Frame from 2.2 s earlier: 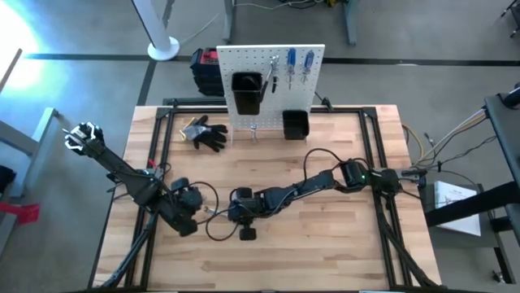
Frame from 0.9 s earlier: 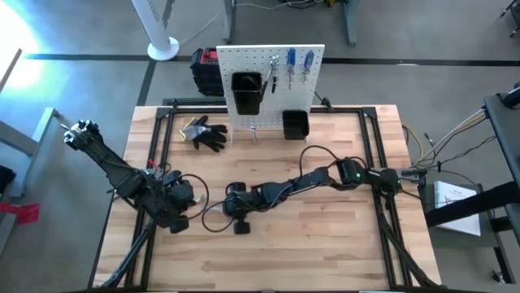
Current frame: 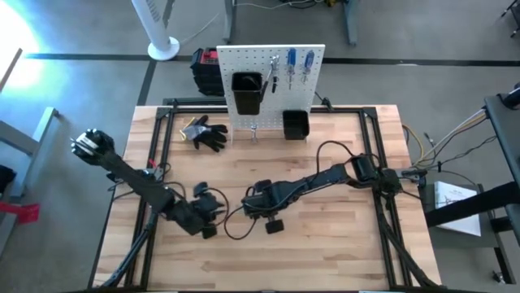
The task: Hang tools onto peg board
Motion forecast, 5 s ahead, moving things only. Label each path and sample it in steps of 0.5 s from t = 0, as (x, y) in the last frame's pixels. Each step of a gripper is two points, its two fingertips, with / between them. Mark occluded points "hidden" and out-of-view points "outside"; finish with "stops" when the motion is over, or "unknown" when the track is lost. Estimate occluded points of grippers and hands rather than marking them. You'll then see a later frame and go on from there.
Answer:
silver combination wrench: (229, 209) (242, 209) (255, 208) (257, 207) (258, 206) (259, 206) (263, 208) (276, 207) (278, 208) stops
robot's left gripper: (224, 206)/(225, 210) (238, 206)/(239, 212) (241, 206)/(243, 212) (242, 207)/(244, 212) (243, 206)/(245, 212) (245, 206)/(247, 211) (247, 206)/(249, 211) (251, 207)/(252, 212) (256, 203)/(257, 209) (261, 203)/(261, 204) (268, 207)/(268, 207)
robot's right gripper: (265, 209)/(265, 209) (267, 208)/(267, 205) (276, 211)/(278, 205) (274, 205)/(277, 202) (272, 206)/(275, 203) (265, 208)/(268, 206) (272, 210)/(273, 209) (287, 203)/(292, 199) (289, 211)/(295, 210) stops

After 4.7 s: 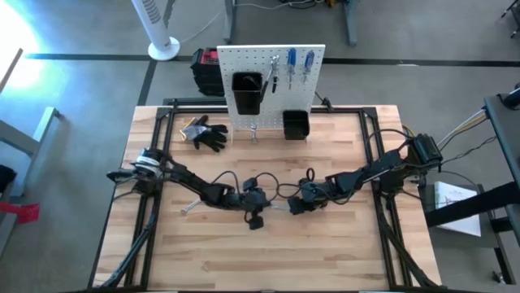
silver combination wrench: (279, 208) (283, 209) (284, 208) (284, 208) (284, 208) (284, 208) (286, 207) (292, 204) (295, 202) stops
robot's left gripper: (266, 204)/(266, 205) (268, 207)/(268, 207) (268, 209)/(268, 210) (268, 210)/(268, 210) (268, 210)/(268, 210) (269, 210)/(269, 210) (269, 210)/(269, 210) (260, 203)/(261, 204) (280, 199)/(278, 211) (286, 203)/(285, 210) (289, 202)/(289, 202)
robot's right gripper: (291, 212)/(295, 210) (300, 216)/(304, 215) (298, 216)/(303, 216) (299, 215)/(303, 215) (297, 210)/(300, 210) (297, 209)/(299, 209) (298, 209)/(299, 209) (303, 204)/(303, 204) (307, 199)/(307, 199) (303, 196)/(303, 196) (302, 196)/(302, 196)

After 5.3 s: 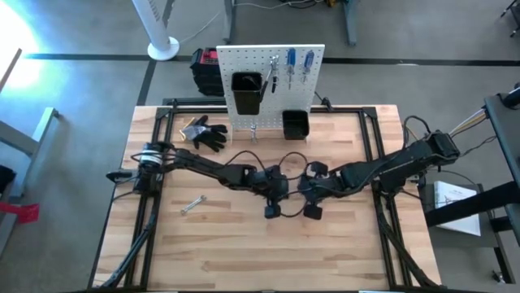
silver combination wrench: (291, 197) (264, 162) (256, 153) (252, 149) (253, 154) (252, 148) (252, 143) (253, 133) stops
robot's left gripper: (288, 198)/(288, 198) (265, 170)/(265, 170) (255, 158)/(255, 158) (253, 157)/(253, 157) (255, 159)/(255, 159) (253, 153)/(253, 153) (252, 153)/(253, 154) (245, 157)/(247, 161) (232, 179)/(233, 184) (200, 194)/(203, 201) (185, 202)/(189, 208)
robot's right gripper: (302, 194)/(302, 193) (307, 171)/(310, 164) (308, 175)/(311, 170) (308, 175)/(310, 170) (308, 176)/(310, 172) (308, 176)/(310, 171) (307, 176)/(310, 171) (289, 192)/(292, 182) (276, 195)/(277, 185) stops

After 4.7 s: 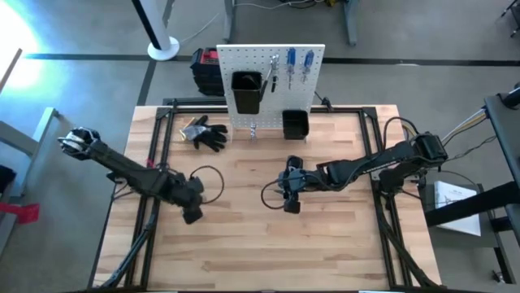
silver combination wrench: (193, 205) (193, 204) (217, 208) (241, 212) (250, 214) (250, 213) (251, 211) (253, 207) (256, 199) (259, 190) (256, 175)
robot's left gripper: (195, 198)/(198, 205) (185, 204)/(189, 210) (193, 208)/(193, 209) (235, 204)/(235, 204) (240, 203)/(240, 203) (244, 213)/(244, 213) (250, 209)/(250, 209) (252, 208)/(252, 208) (253, 207)/(253, 207) (237, 189)/(237, 189) (236, 177)/(236, 177)
robot's right gripper: (275, 190)/(276, 182) (276, 192)/(276, 183) (280, 188)/(281, 180) (284, 193)/(286, 186) (271, 213)/(272, 206) (258, 215)/(260, 212) (253, 216)/(255, 212) (255, 219)/(256, 216) (259, 216)/(259, 216) (255, 191)/(255, 191) (257, 157)/(257, 157)

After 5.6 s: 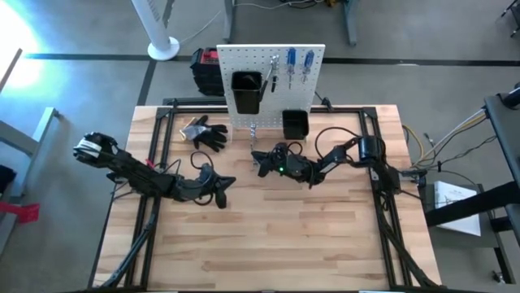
silver combination wrench: (253, 156) (255, 151) (254, 139) (253, 134) stops
robot's left gripper: (236, 179)/(236, 179) (236, 179)/(236, 179) (235, 178)/(236, 180) (233, 176)/(235, 179) (225, 169)/(226, 173) (222, 154)/(224, 158) (234, 154)/(235, 158) (213, 170)/(214, 174) (212, 171)/(213, 175) (218, 173)/(218, 177) (222, 175)/(222, 179)
robot's right gripper: (253, 152)/(253, 152) (255, 148)/(255, 148) (252, 153)/(255, 152) (262, 160)/(266, 156) (291, 166)/(292, 163) (297, 168)/(297, 168) (312, 161)/(312, 161) (341, 159)/(341, 158) (343, 162)/(343, 162) (338, 165)/(338, 165) (332, 168)/(332, 168)

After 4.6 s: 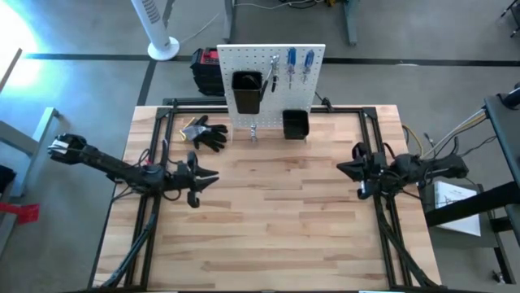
robot's left gripper: (219, 174)/(219, 178) (223, 177)/(223, 181) (223, 181)/(222, 185) (210, 174)/(209, 179) (215, 171)/(214, 175) (221, 179)/(220, 183) (223, 182)/(222, 185) (223, 184)/(223, 187) (223, 186)/(223, 188) (201, 174)/(199, 178) (186, 176)/(183, 181)

